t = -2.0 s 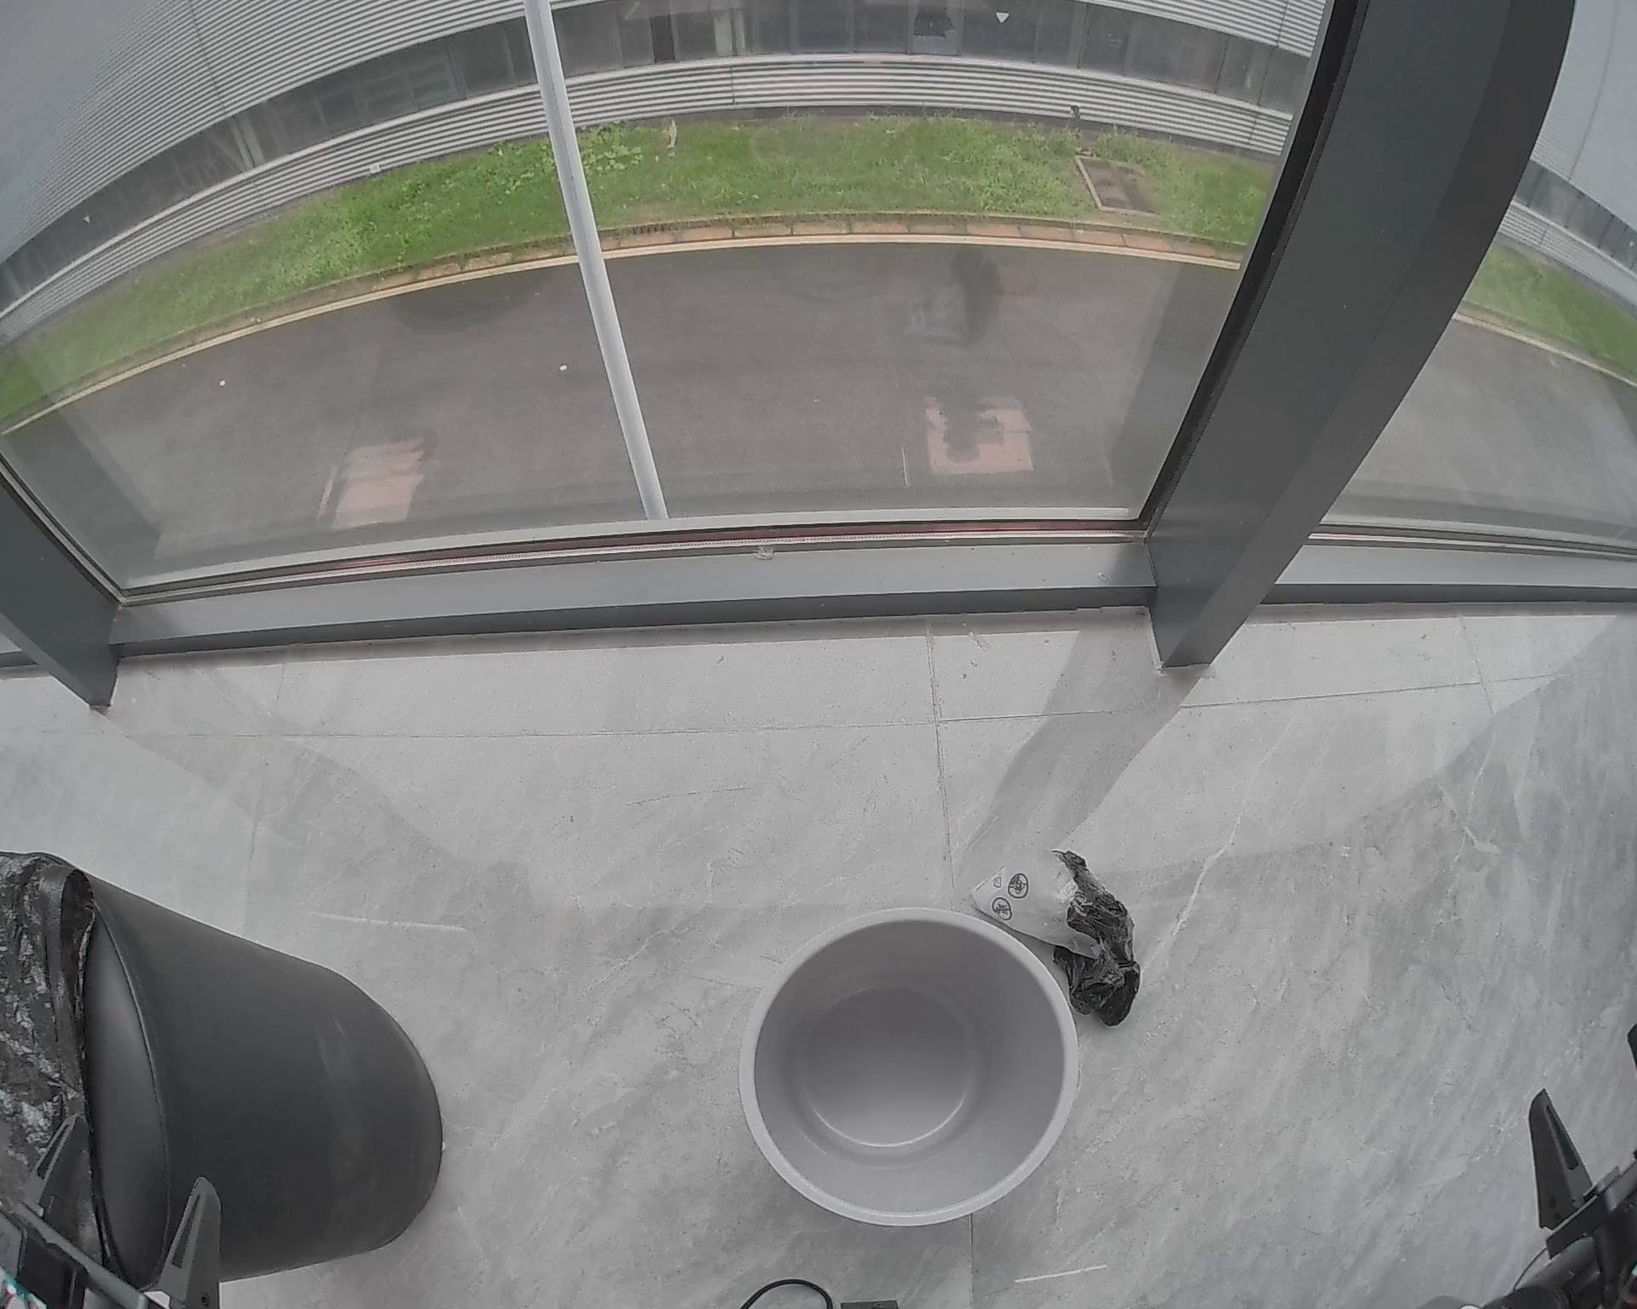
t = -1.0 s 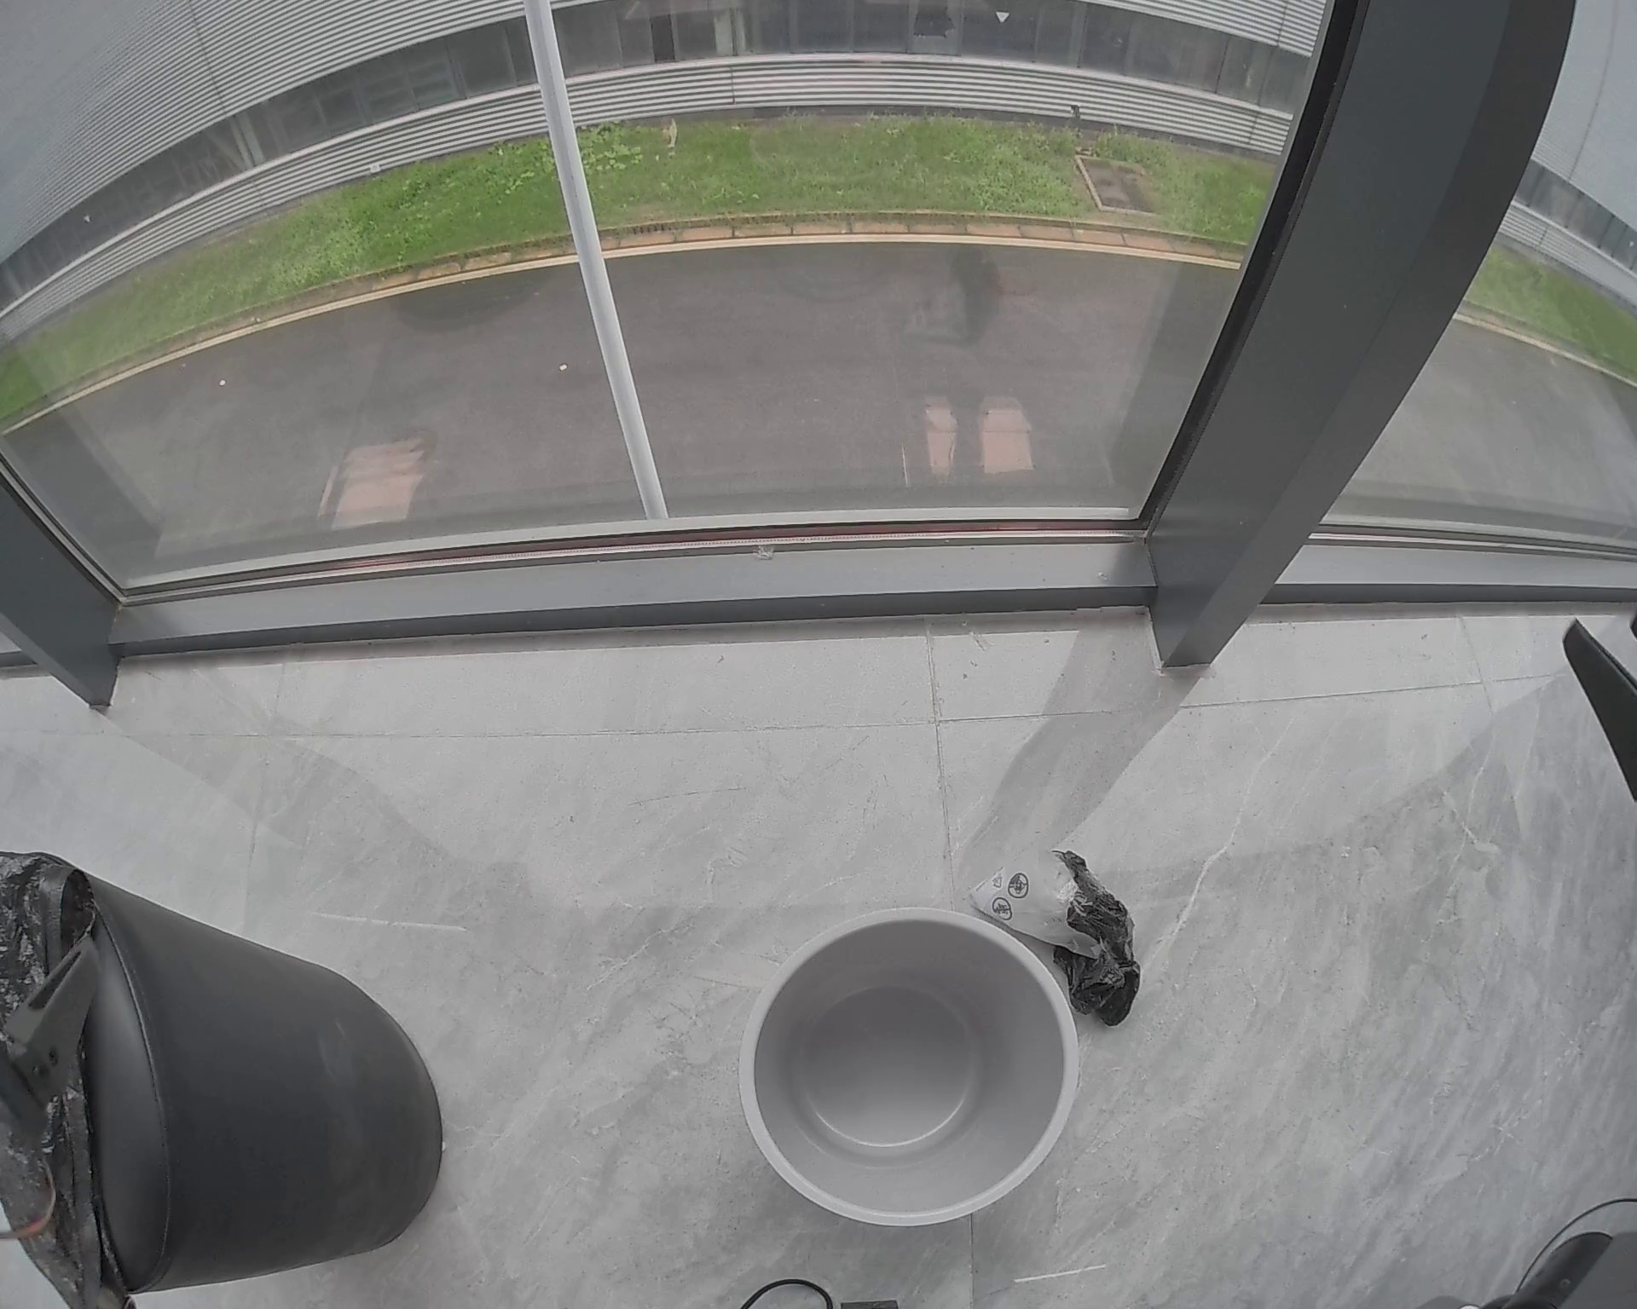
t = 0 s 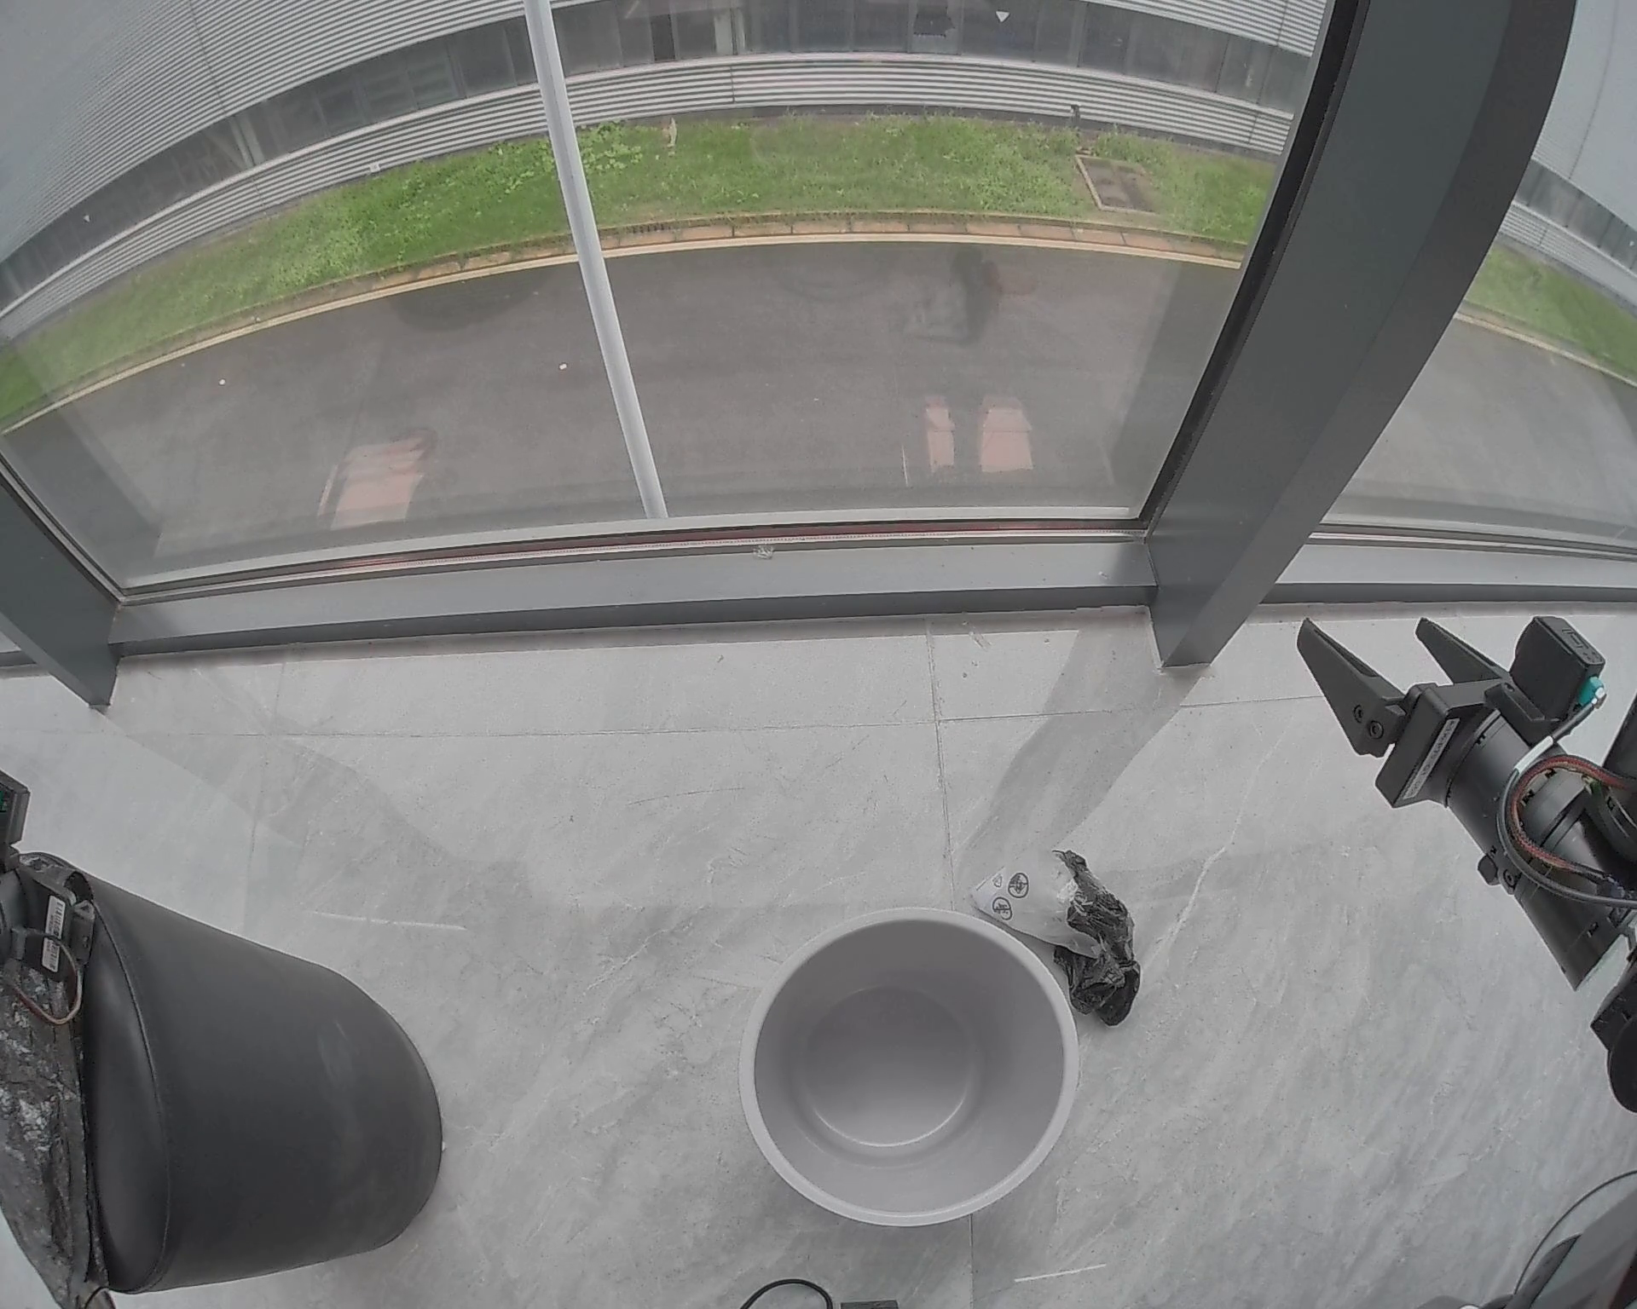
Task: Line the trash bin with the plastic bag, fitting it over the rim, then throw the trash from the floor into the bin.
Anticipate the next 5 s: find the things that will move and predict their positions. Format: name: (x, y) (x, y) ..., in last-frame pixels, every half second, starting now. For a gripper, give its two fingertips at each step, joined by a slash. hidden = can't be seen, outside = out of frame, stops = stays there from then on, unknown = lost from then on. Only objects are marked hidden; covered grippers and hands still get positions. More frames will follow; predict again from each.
black plastic bag: (36, 1069) (33, 1064) (32, 1060) (31, 1056) (74, 1011) (183, 903) (508, 759) (653, 677) (654, 644) (629, 628) (604, 615)
robot's left gripper: outside/(88, 910) outside/(70, 883) outside/(71, 901) (19, 868)/(24, 870) (85, 831)/(89, 830) (286, 744)/(290, 743) (555, 663)/(561, 660) (613, 568)/(619, 562) (603, 547)/(607, 540) (566, 503)/(569, 495) (541, 496)/(543, 486)
robot's right gripper: (1311, 629)/(1422, 629) (1301, 640)/(1413, 638) (1301, 644)/(1412, 641) (1301, 647)/(1412, 643) (1301, 660)/(1414, 654) (1309, 660)/(1422, 653) (1247, 734)/(1376, 703) (1064, 863)/(1223, 791) (855, 1003)/(1023, 888) (751, 1082)/(909, 966) (667, 963)/(826, 876)

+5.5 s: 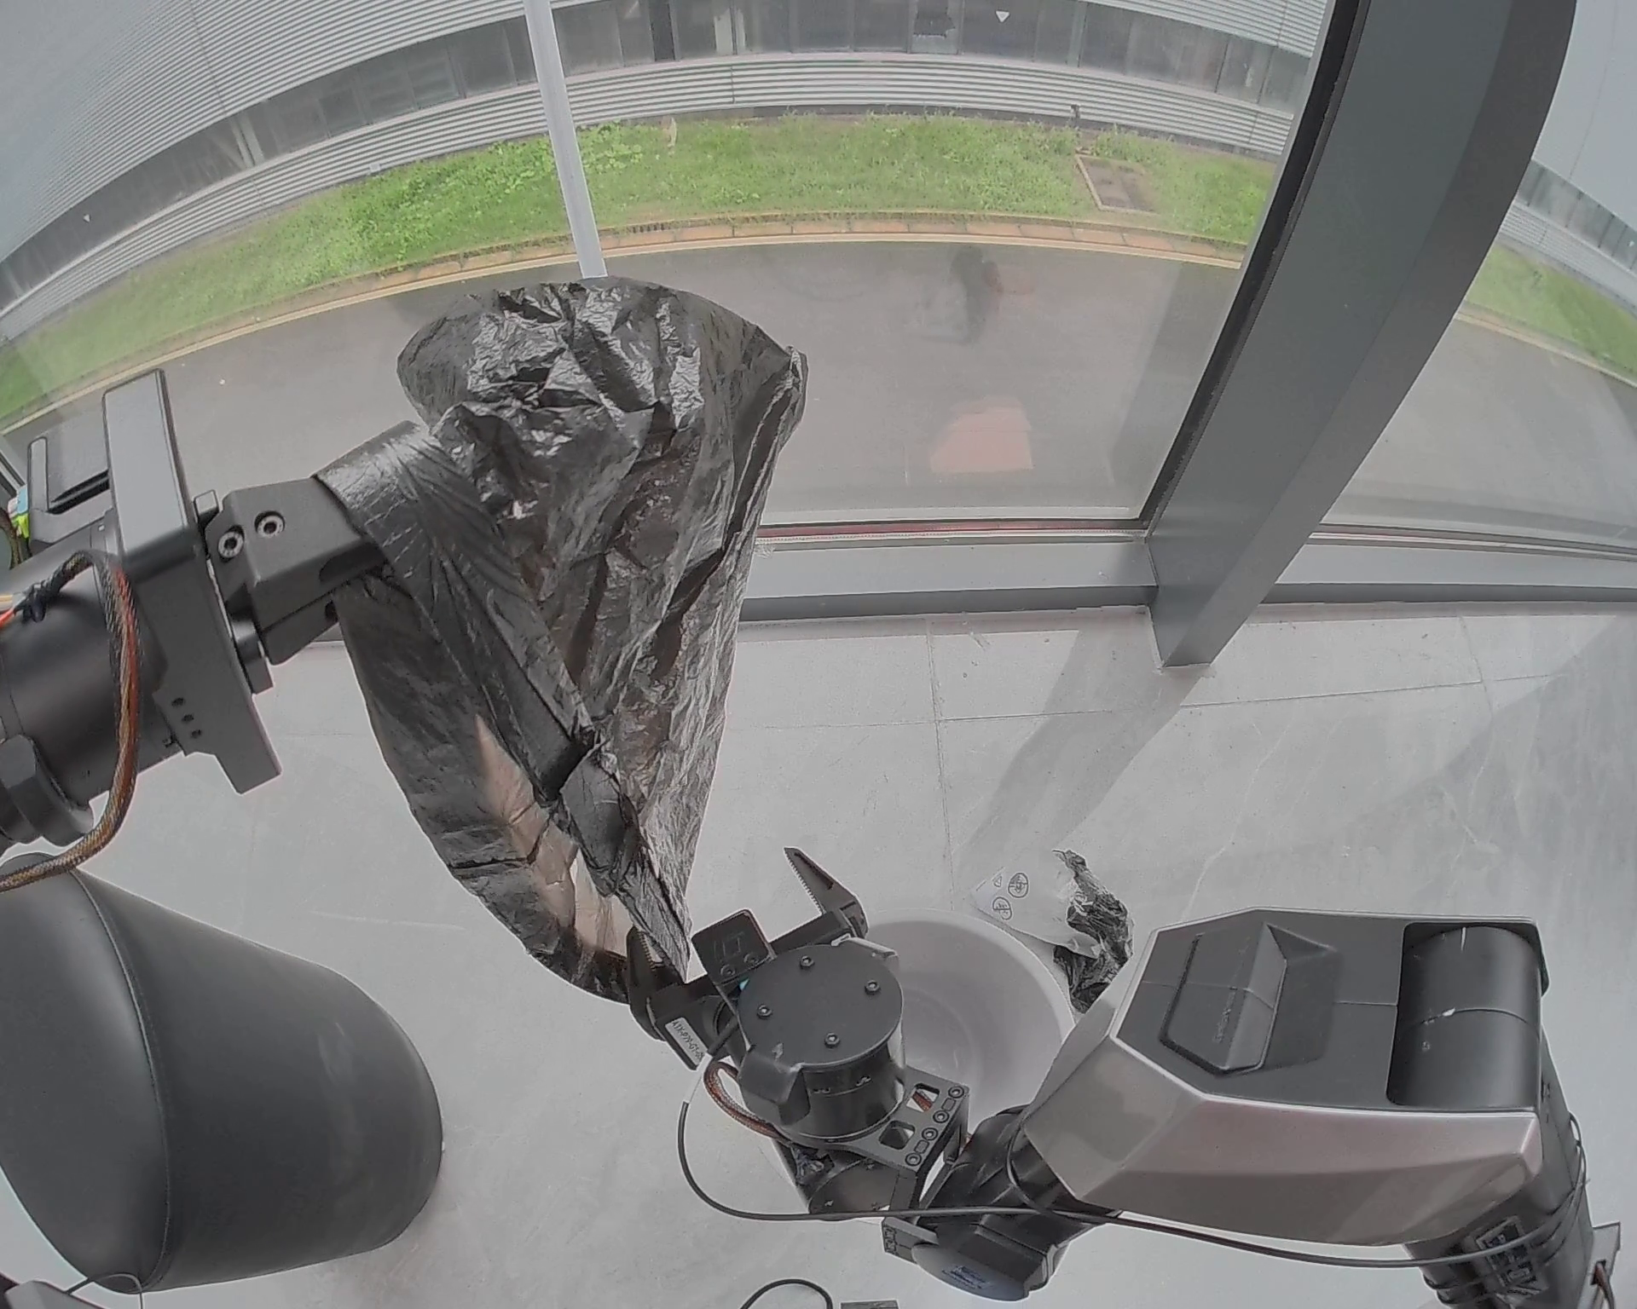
black plastic bag: (578, 601) (574, 602) (595, 692) (676, 844) (732, 950) (777, 1034) (813, 1105) (832, 1086) (851, 1067) (870, 1048) (866, 1036)
robot's left gripper: (501, 499)/(503, 489) (493, 497)/(494, 486) (509, 549)/(511, 539) (556, 714)/(559, 708) (601, 815)/(606, 811) (625, 884)/(630, 881) (697, 1018)/(702, 1016) (757, 1012)/(762, 1010) (784, 1024)/(789, 1022) (813, 1025)/(818, 1023) (808, 1003)/(813, 1000)
robot's right gripper: (642, 929)/(788, 857) (730, 912)/(753, 901) (798, 1007)/(804, 1003) (865, 1112)/(871, 1107) (879, 1151)/(885, 1145) (905, 1296)/(910, 1290) (917, 1295)/(922, 1289) (902, 1204)/(907, 1200) (899, 1165)/(903, 1162) (927, 1136)/(931, 1133) (908, 1084)/(912, 1081)

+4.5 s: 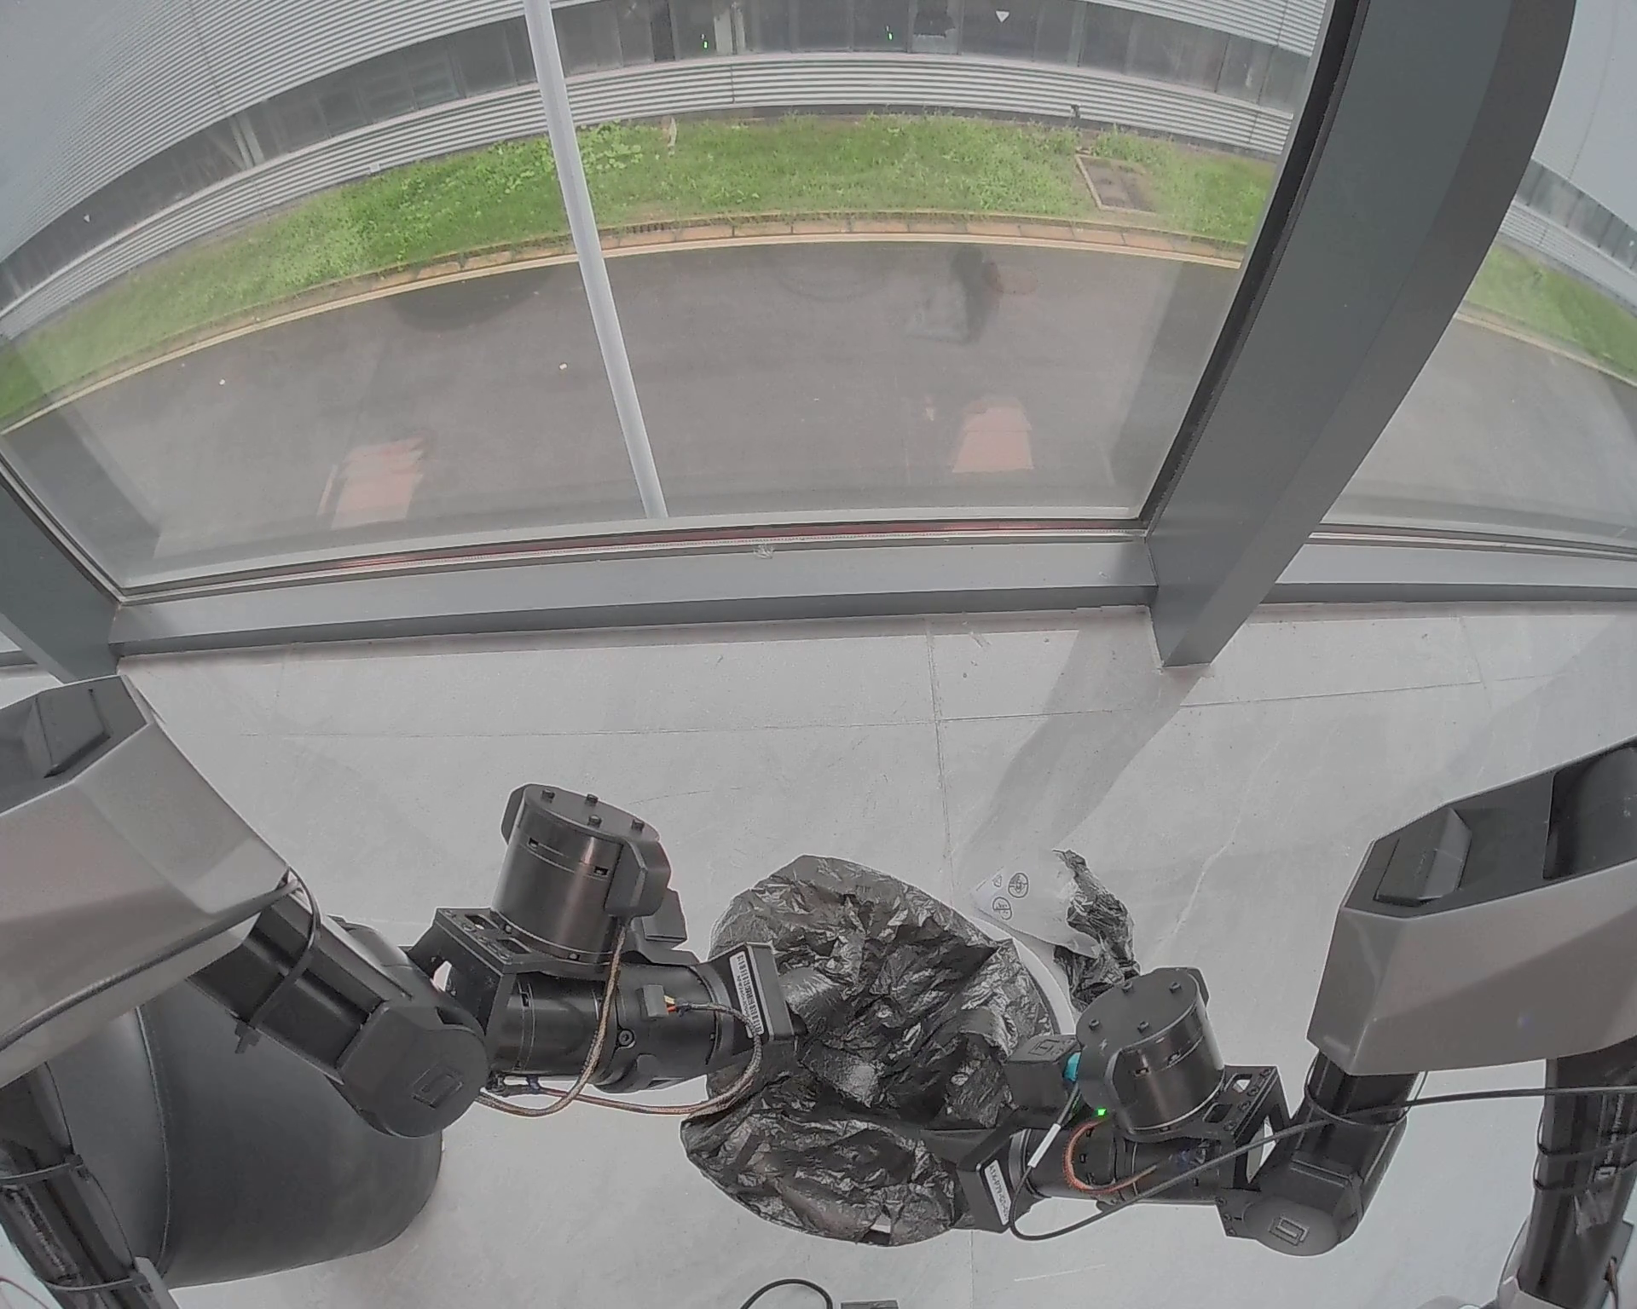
black plastic bag: (870, 1048) (866, 1036) (874, 1054) (892, 1068) (904, 1078) (911, 1085) (911, 1087) (911, 1087) (911, 1085) (902, 1081) (899, 1078)
robot's left gripper: (813, 1025)/(818, 1023) (808, 1003)/(813, 1000) (796, 1044)/(801, 1042) (779, 1069)/(784, 1068) (773, 1063)/(777, 1062) (781, 1076)/(786, 1075) stops
robot's right gripper: (927, 1136)/(931, 1133) (908, 1084)/(912, 1081) (976, 1156)/(980, 1152) (1052, 1186)/(1056, 1183) (1070, 1185)/(1075, 1181) (1089, 1184)/(1093, 1180) (1055, 1200)/(1141, 1133) (1062, 1156)/(1160, 1079) (1070, 1104)/(1173, 1034) (1031, 1134)/(1135, 1057) (1025, 1100)/(1131, 1029)

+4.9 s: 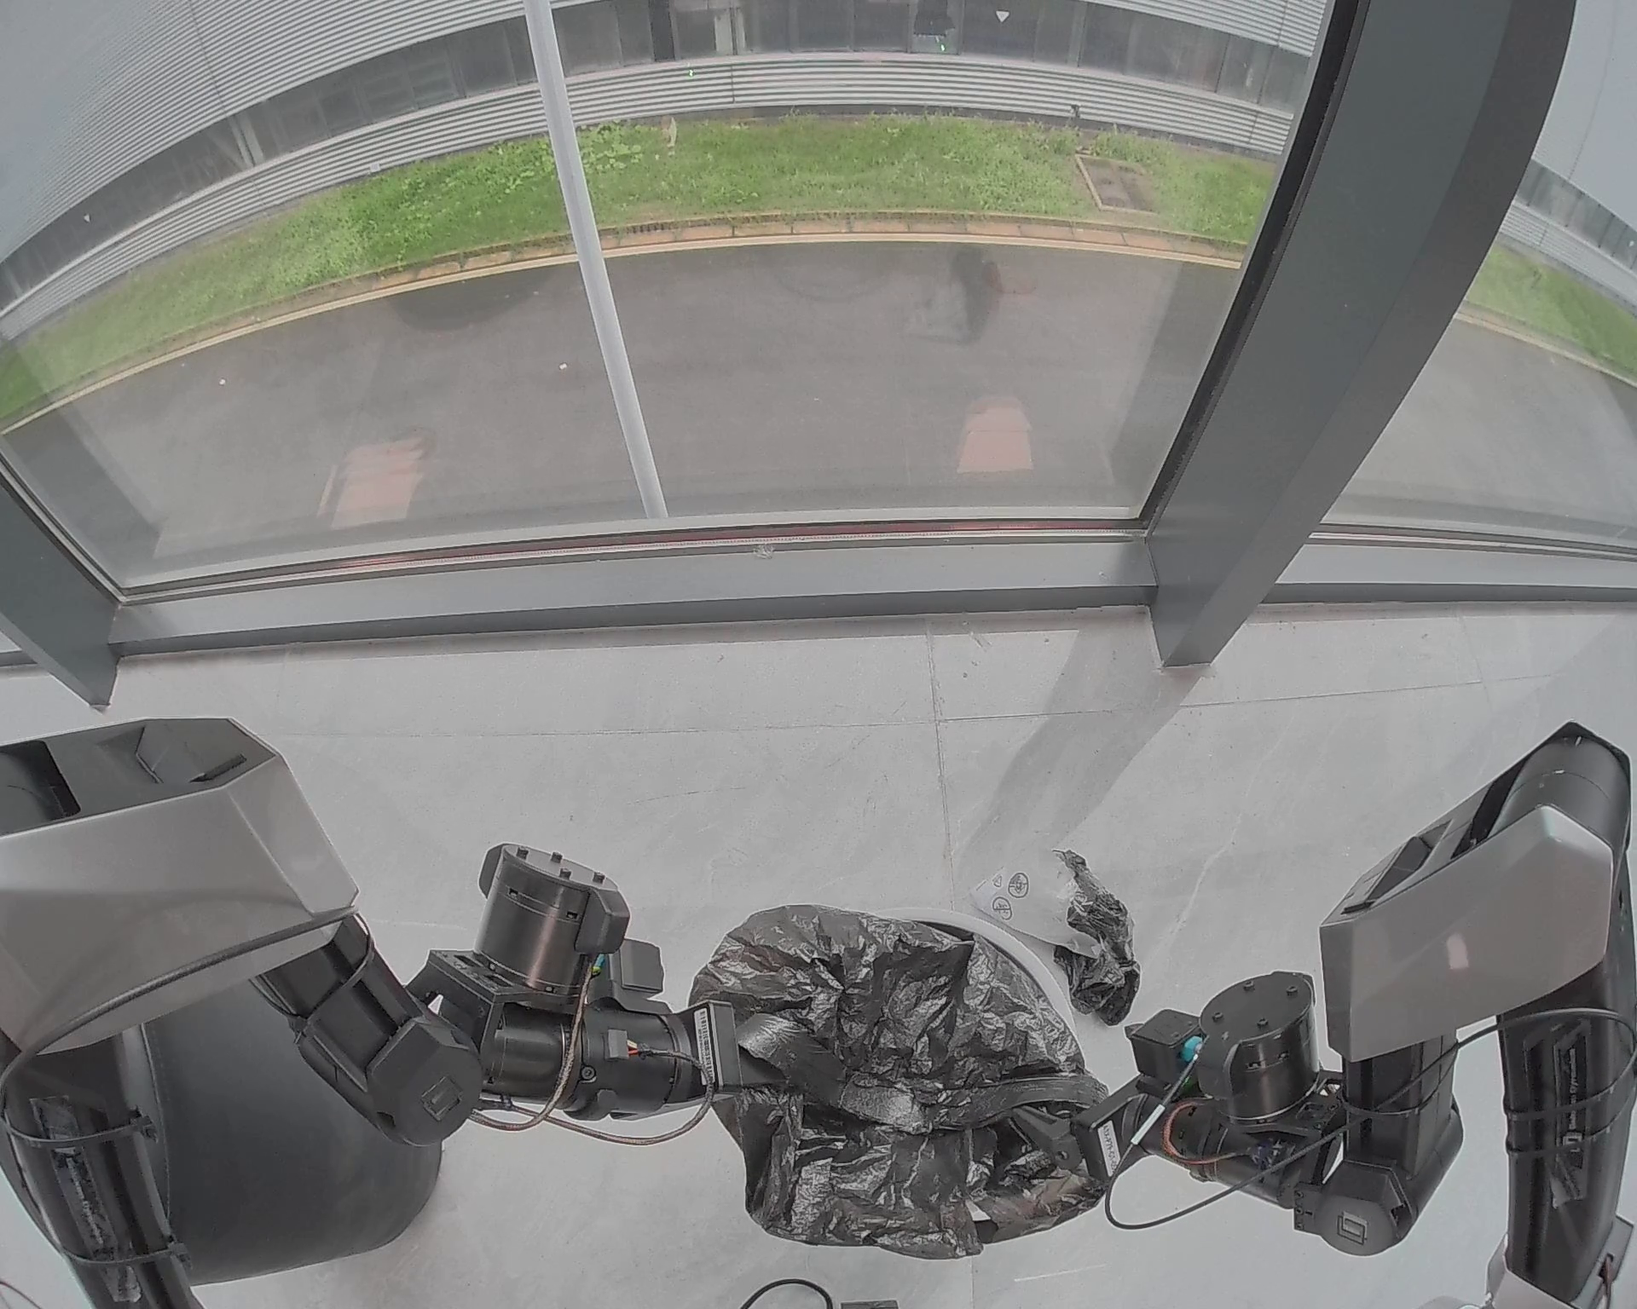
black plastic bag: (900, 1081) (895, 1066) (895, 1053) stops
robot's left gripper: (781, 1077)/(785, 1075) (781, 1075)/(785, 1073) (784, 1051)/(789, 1050) (784, 1057)/(788, 1056) (762, 1046)/(766, 1045) (740, 1037)/(744, 1036) stops
robot's right gripper: (1024, 1107)/(1130, 1036) (1016, 1033)/(1130, 972) (1021, 975)/(1139, 924) (1040, 926)/(1159, 885) (1060, 906)/(1175, 875) (1048, 923)/(1162, 891) (1036, 949)/(1151, 911) (1030, 962)/(1149, 915) (974, 997)/(1094, 915) (888, 1039)/(1002, 943) (874, 1029)/(985, 937)

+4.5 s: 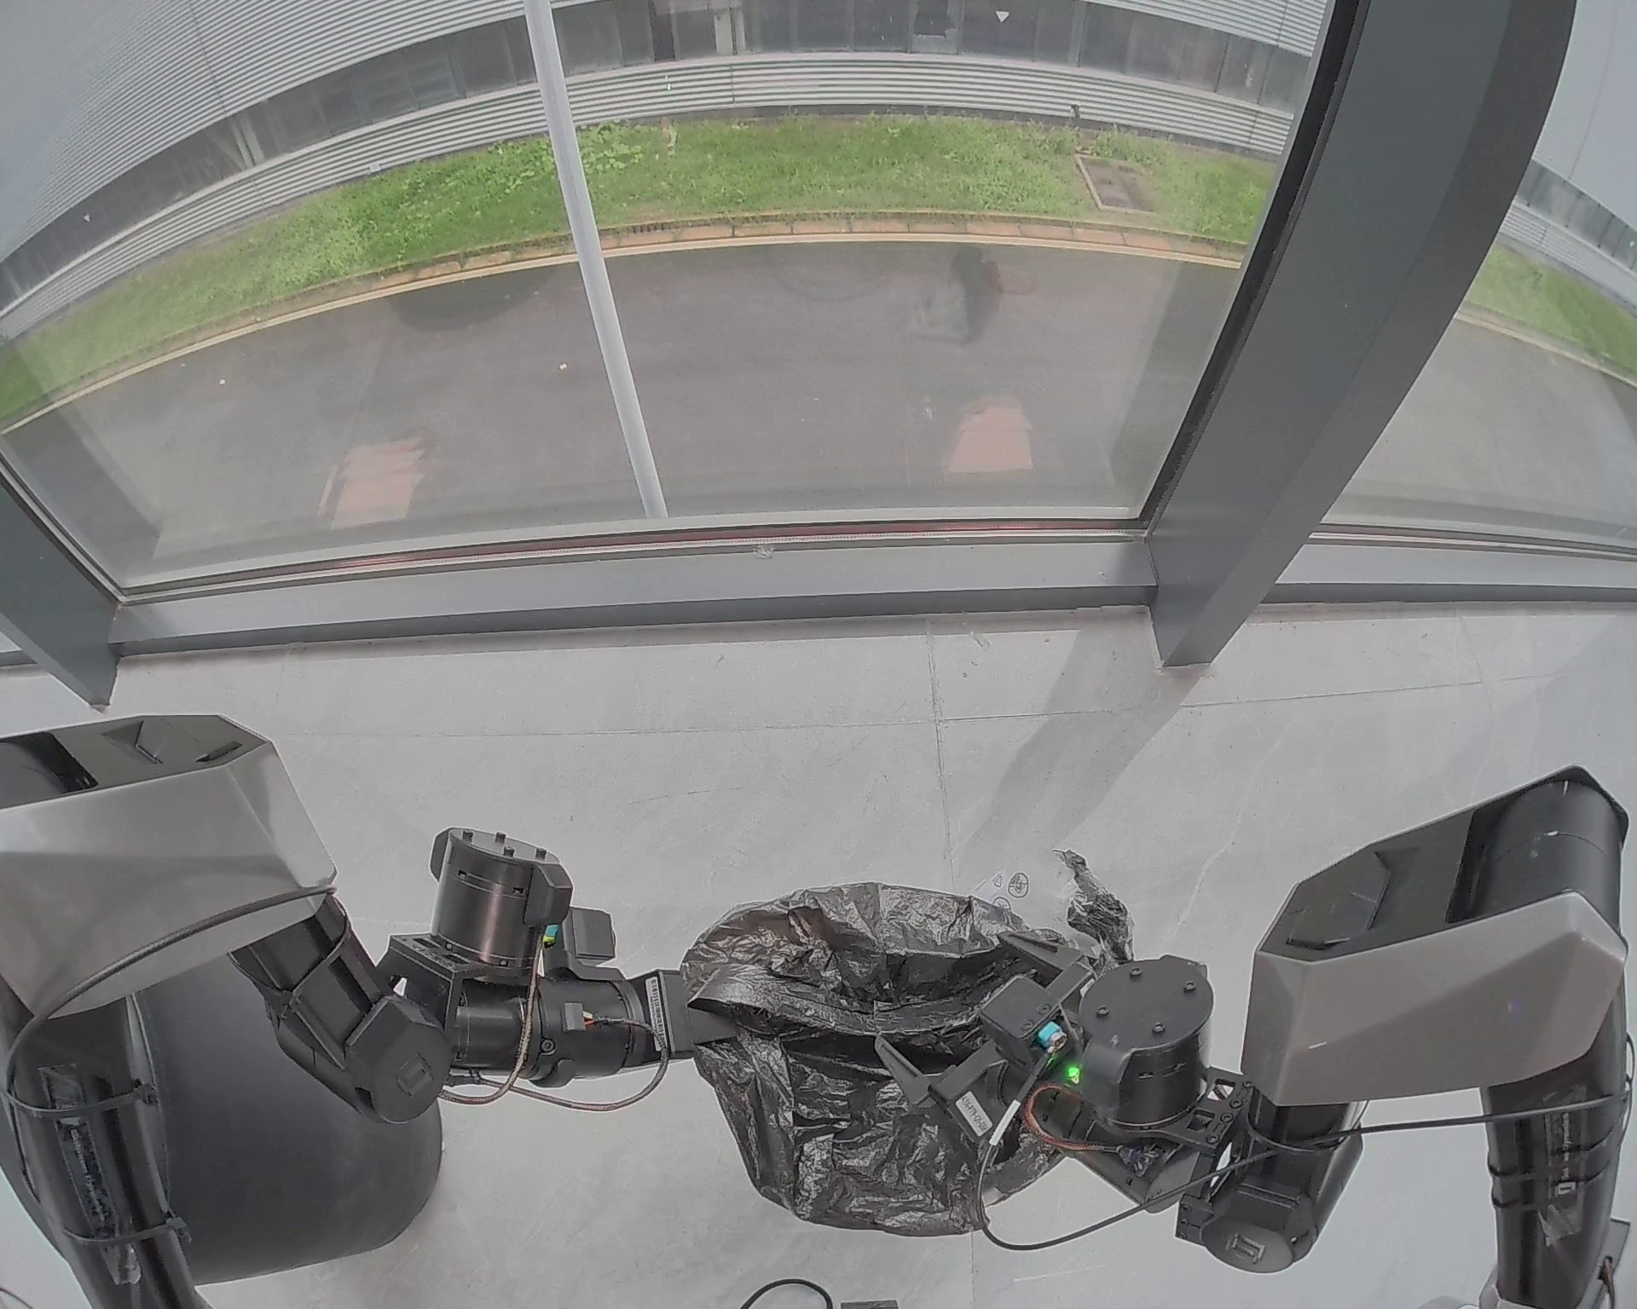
robot's left gripper: (732, 1032)/(736, 1031) (734, 1029)/(738, 1027) (734, 1027)/(738, 1026) (734, 1026)/(737, 1025) (733, 1024)/(737, 1023) (733, 1020)/(737, 1019) (728, 1007)/(732, 1006) (711, 1000)/(715, 999) (710, 1014)/(714, 1013) (719, 1017)/(723, 1017) (719, 1026)/(723, 1026)
robot's right gripper: (888, 1039)/(1002, 943) (874, 1029)/(985, 937) (877, 987)/(993, 902) (875, 1043)/(989, 953) (894, 987)/(1013, 911) (921, 909)/(1050, 841) (939, 885)/(1067, 822) (956, 867)/(1082, 814) (953, 879)/(1077, 827) stops

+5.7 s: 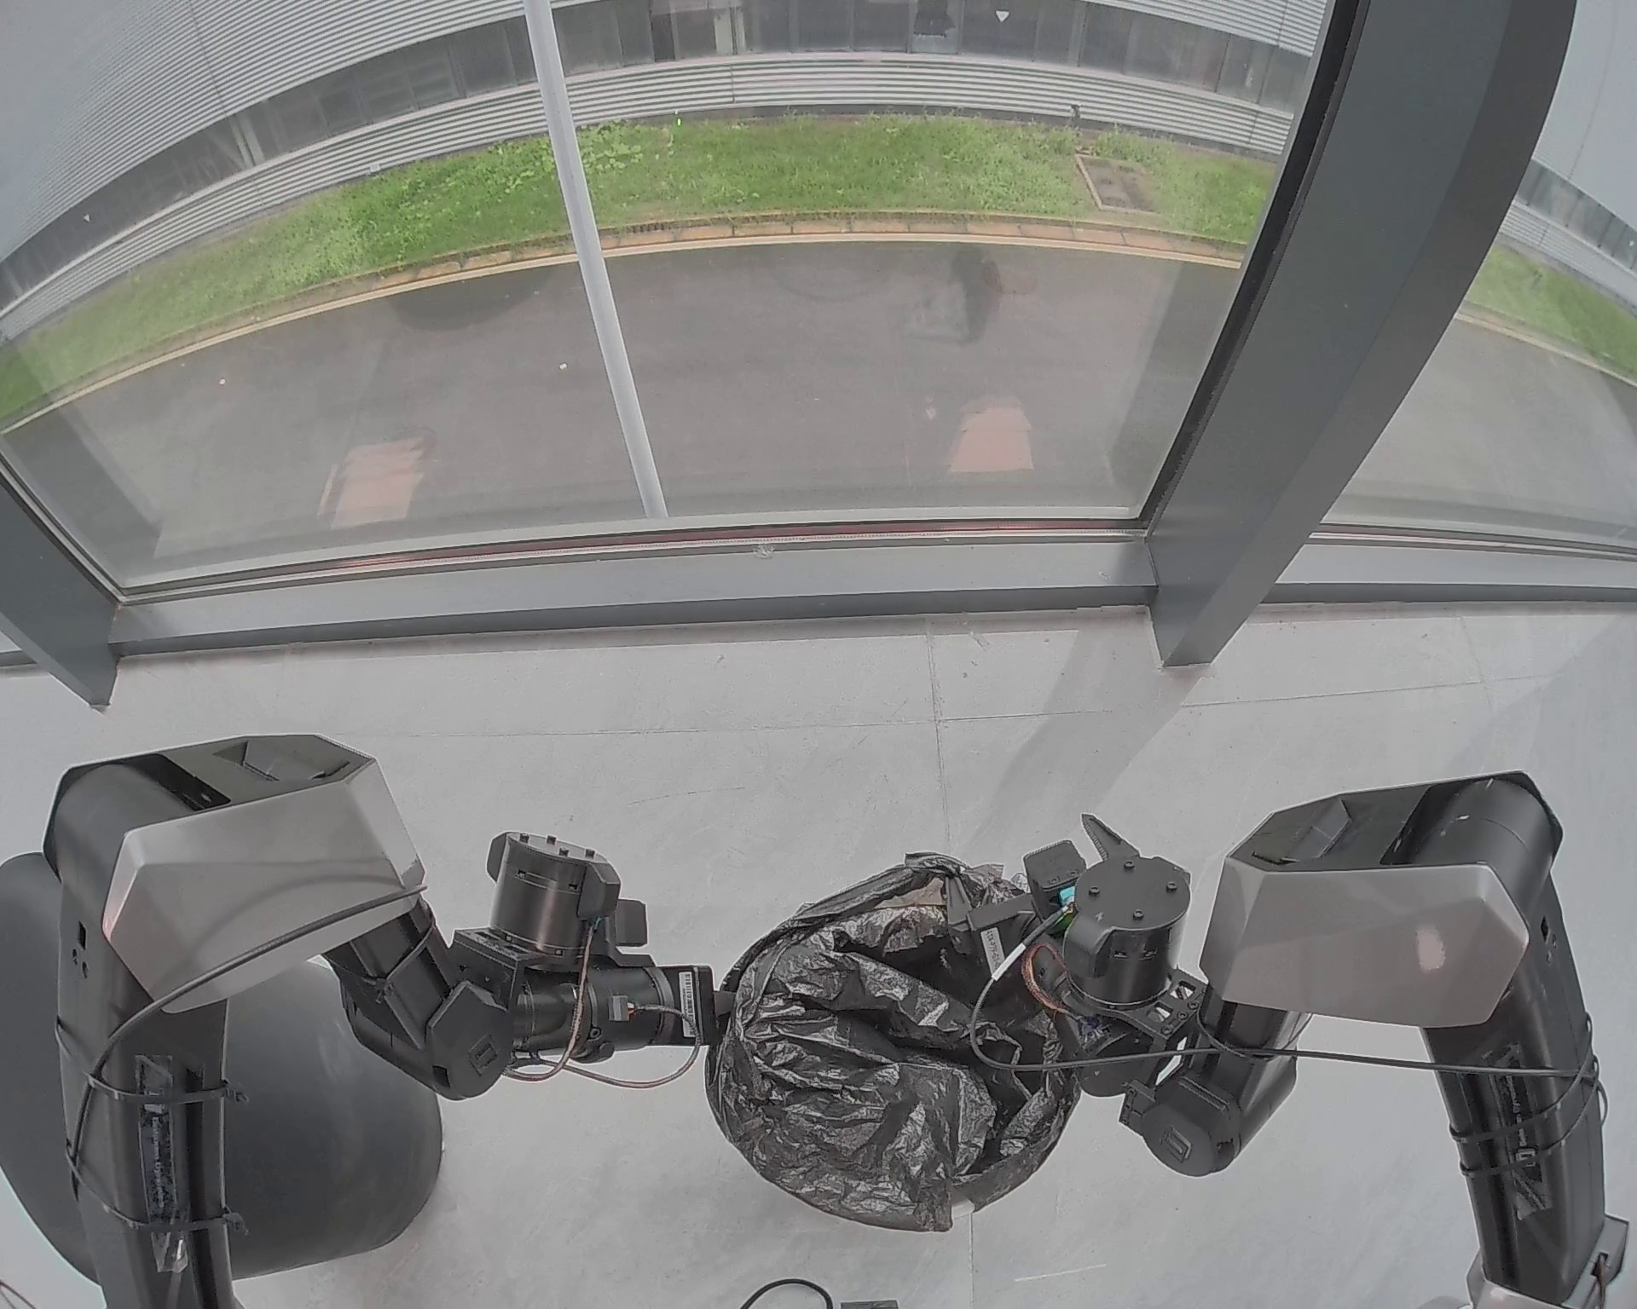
robot's left gripper: (731, 1004)/(735, 1004) (734, 999)/(738, 999) (732, 992)/(737, 992) (725, 990)/(730, 990) (713, 986)/(717, 986) (680, 982)/(739, 980) (654, 987)/(757, 983) (621, 1009)/(726, 997) stops
robot's right gripper: (958, 868)/(1083, 824) (983, 851)/(1107, 822) (947, 881)/(1072, 843) (939, 872)/(1067, 832) (926, 881)/(1058, 835) (924, 880)/(1057, 835) (933, 871)/(1064, 828) (978, 905)/(1102, 866) (1013, 896)/(1134, 861) (1033, 888)/(1151, 858) (1038, 900)/(1152, 871)

